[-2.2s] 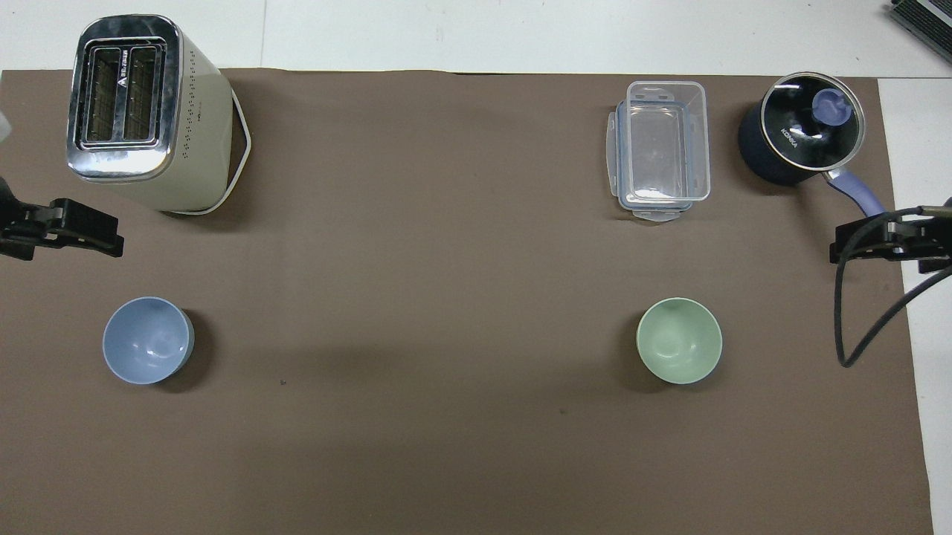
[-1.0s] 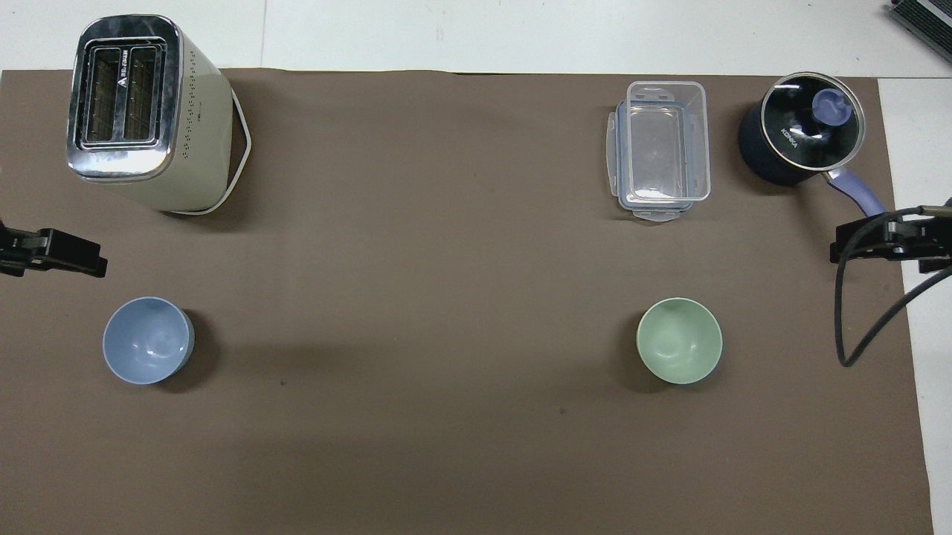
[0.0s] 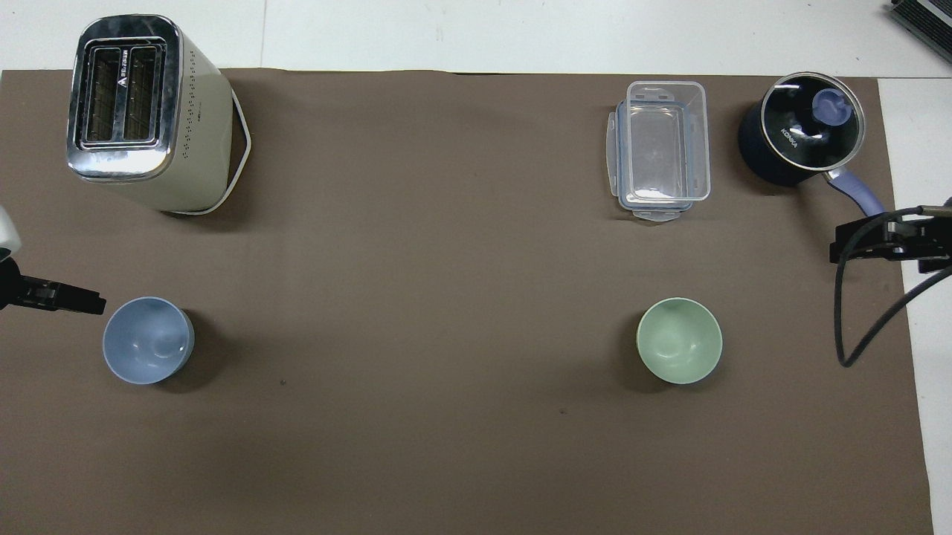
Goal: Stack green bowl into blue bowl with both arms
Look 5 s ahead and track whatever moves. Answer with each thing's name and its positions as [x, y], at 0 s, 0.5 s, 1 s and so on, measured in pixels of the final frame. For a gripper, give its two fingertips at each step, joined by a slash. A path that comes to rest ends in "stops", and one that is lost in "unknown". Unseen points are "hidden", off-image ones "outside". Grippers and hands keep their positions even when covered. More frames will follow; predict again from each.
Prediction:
blue bowl: [147, 340] [147, 340] [147, 340] [152, 345] [155, 348] [135, 336] [126, 314] [182, 301] [288, 313] [395, 347] [434, 362]
robot's left gripper: [93, 302]/[30, 295] [109, 328]/[53, 322] [131, 341]/[78, 336] [133, 345]/[110, 344] [124, 344]/[120, 344] [103, 333]/[99, 333] [78, 309]/[74, 309] [136, 299]/[132, 299] [252, 305]/[247, 305] [360, 340]/[356, 340] [409, 358]/[402, 358]

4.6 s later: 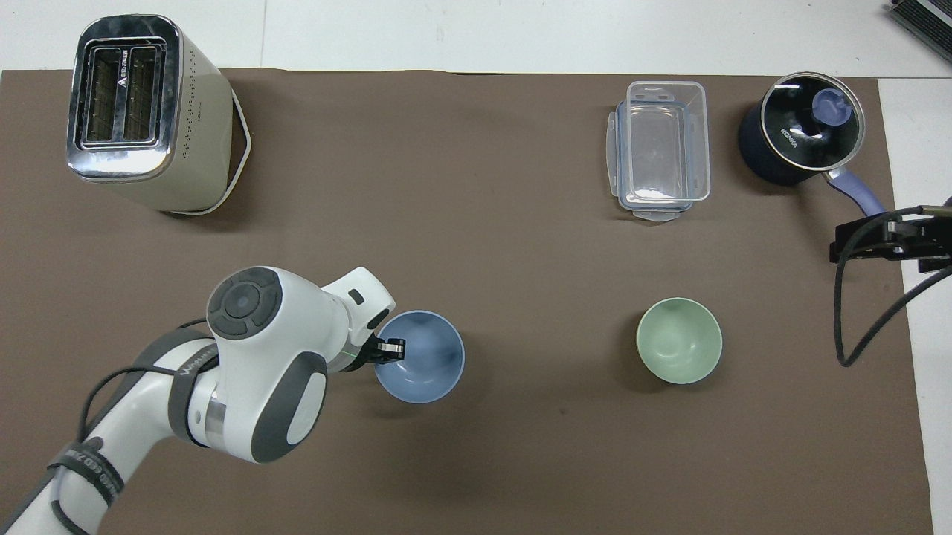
blue bowl: [418, 357] [440, 364] stops
robot's left gripper: [385, 351]/[381, 350] [414, 353]/[395, 354] [385, 294]/[332, 303] [275, 240]/[217, 250] [172, 230]/[112, 241] [106, 221]/[30, 226] [85, 233]/[4, 238] stops
robot's right gripper: [922, 260]/[837, 251] [922, 260]/[837, 251] [922, 260]/[837, 251] [922, 260]/[837, 251] [921, 261]/[837, 252] [913, 265]/[830, 256] [857, 277]/[786, 272] [796, 304]/[737, 302] [757, 315]/[703, 317] [741, 327]/[691, 331] [721, 329]/[702, 331]

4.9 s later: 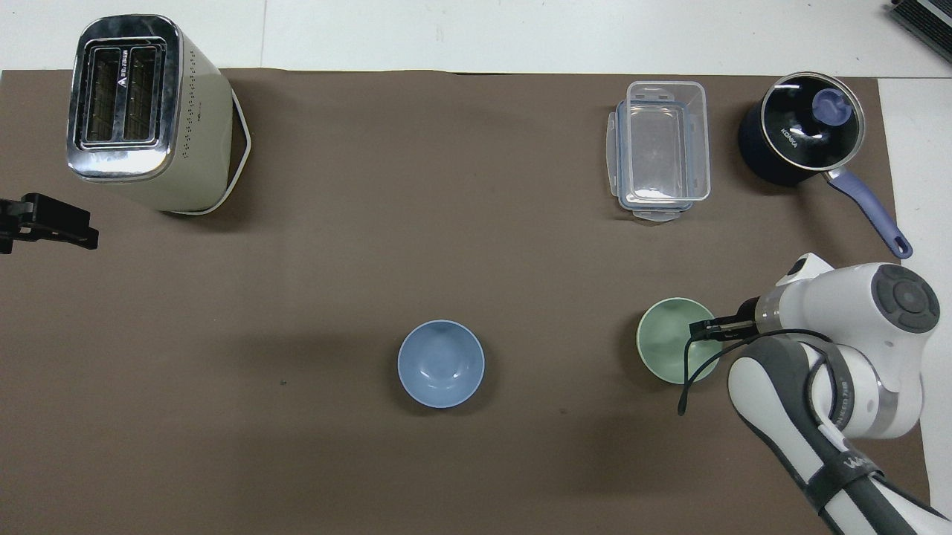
green bowl: [680, 340] [677, 339] [616, 346] [523, 358] [473, 367] [451, 365] [444, 369] stops
robot's right gripper: [725, 329]/[700, 331] [713, 330]/[710, 331] [655, 335]/[653, 335] [568, 348]/[566, 349] [502, 361]/[500, 361] [490, 361]/[488, 362] [484, 363]/[482, 364] [482, 364]/[480, 364] [484, 364]/[480, 364] [489, 360]/[473, 362] [557, 330]/[510, 327]

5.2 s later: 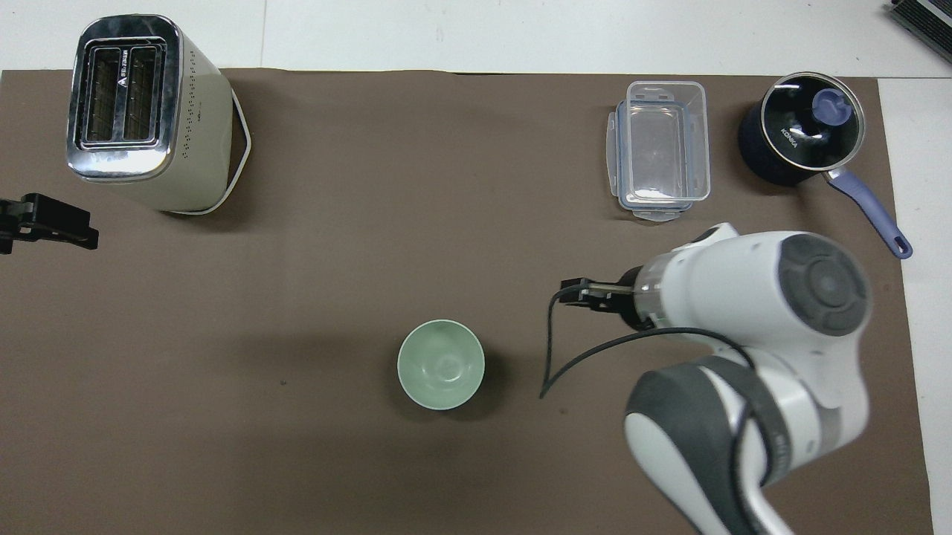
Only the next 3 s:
robot's right gripper: [635, 304]/[578, 294] [816, 265]/[751, 247] [924, 255]/[841, 234] [926, 235]/[840, 216] [918, 248]/[833, 230] [914, 264]/[828, 246] [915, 266]/[829, 248]

